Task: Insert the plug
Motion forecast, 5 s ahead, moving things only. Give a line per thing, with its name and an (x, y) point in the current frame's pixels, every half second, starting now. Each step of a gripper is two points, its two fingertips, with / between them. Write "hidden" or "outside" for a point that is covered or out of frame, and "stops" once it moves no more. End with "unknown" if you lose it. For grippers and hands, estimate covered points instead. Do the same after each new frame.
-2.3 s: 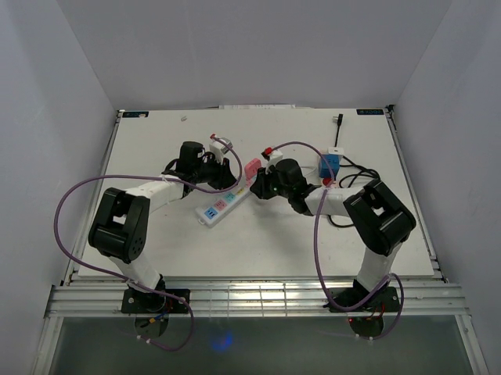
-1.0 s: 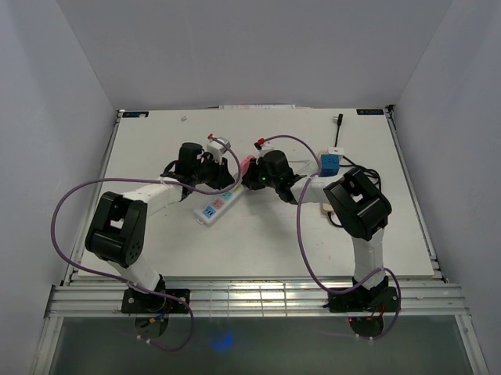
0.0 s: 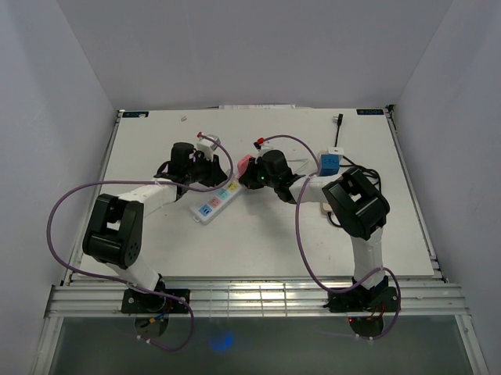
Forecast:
white square plug adapter: (225, 177) (227, 177) (228, 177) (231, 178) stops
robot's left gripper: (221, 175)/(225, 177) (221, 175)/(225, 177) (223, 174)/(227, 176) (227, 176)/(231, 178) (230, 178)/(234, 181) (224, 176)/(228, 178) (225, 176)/(228, 178) stops

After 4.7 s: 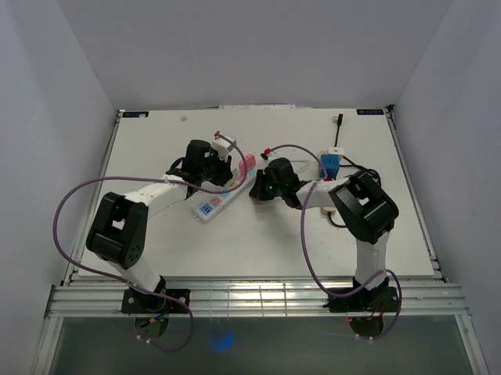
robot's right gripper: (250, 193)/(250, 193) (244, 175)/(244, 175) (232, 164)/(232, 164) (228, 164)/(228, 164) (236, 176)/(236, 176) (237, 161)/(237, 161) (233, 168)/(233, 168) (232, 163)/(232, 163) (234, 166)/(234, 166) (249, 175)/(250, 175) (250, 193)/(261, 194)

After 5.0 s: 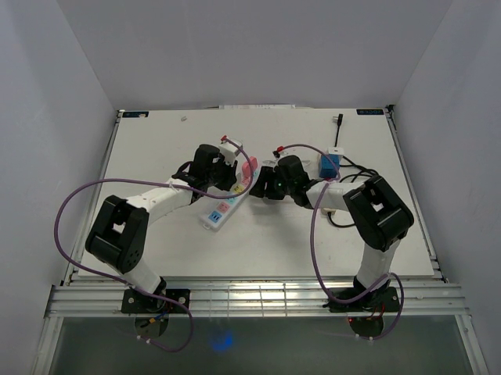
white power strip with coloured sockets: (233, 194) (234, 194) (236, 195) (237, 195) (237, 195) (238, 196) (241, 198) stops
robot's right gripper: (250, 192)/(261, 193) (245, 191)/(256, 194) (248, 190)/(250, 191) (246, 190)/(250, 191) (245, 190)/(250, 192) (248, 189)/(254, 191) (244, 165)/(248, 166) (241, 175)/(241, 175) (239, 175)/(239, 175) (240, 179)/(240, 179) (242, 174)/(242, 174)

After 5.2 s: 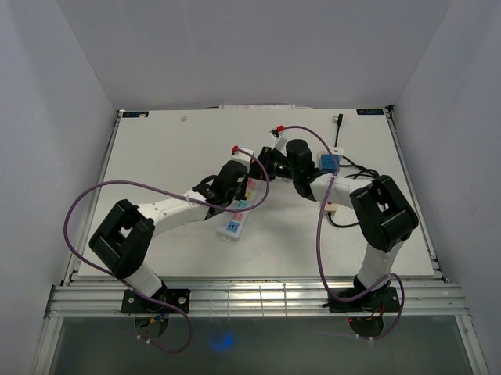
robot's right gripper: (242, 172)/(242, 172) (247, 183)/(247, 183) (257, 189)/(257, 189) (256, 198)/(265, 200) (254, 197)/(260, 199) stops

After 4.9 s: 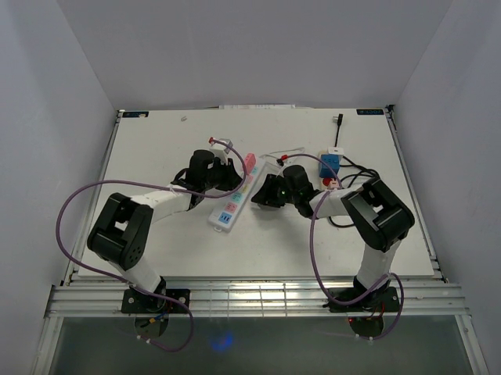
robot's right gripper: (252, 199)/(257, 200) (255, 196)/(260, 197) (256, 195)/(262, 196) (251, 198)/(268, 201) (226, 212)/(248, 212) (223, 207)/(226, 205) (224, 204)/(224, 204) (221, 203)/(221, 203) (225, 203)/(228, 196) (235, 198)/(249, 193) (222, 192)/(230, 195)

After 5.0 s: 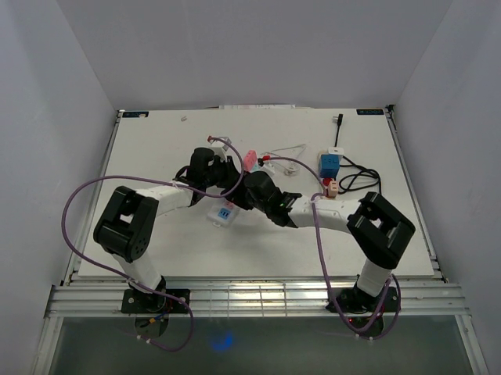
white power strip with coloured sockets: (239, 188) (237, 187) (236, 185) (234, 191) (233, 193) (244, 198) (258, 203) (263, 204) stops
pink plug: (250, 160) (249, 158) (249, 156) (246, 161) (245, 163) (250, 167) (256, 171) (259, 173) stops
white square plug adapter: hidden hidden hidden (217, 170) (209, 181) (218, 201) (240, 206) (246, 198) (252, 194) (256, 198) (259, 200)
robot's left gripper: (238, 177)/(242, 178) (237, 174)/(240, 175) (235, 174)/(239, 174) (223, 172)/(227, 173) (195, 180)/(198, 178) (208, 190)/(211, 188) (239, 204)/(243, 204) (233, 182)/(236, 182) (249, 194)/(249, 193) (252, 196)/(252, 195) (253, 197)/(253, 195)
robot's right gripper: (222, 193)/(229, 196) (203, 193)/(209, 198) (204, 192)/(211, 197) (256, 157)/(277, 165) (278, 178)/(300, 182) (275, 187)/(296, 189) (279, 184)/(300, 187) (262, 192)/(274, 185) (257, 201)/(259, 190) (258, 206)/(257, 200) (258, 209)/(257, 207)

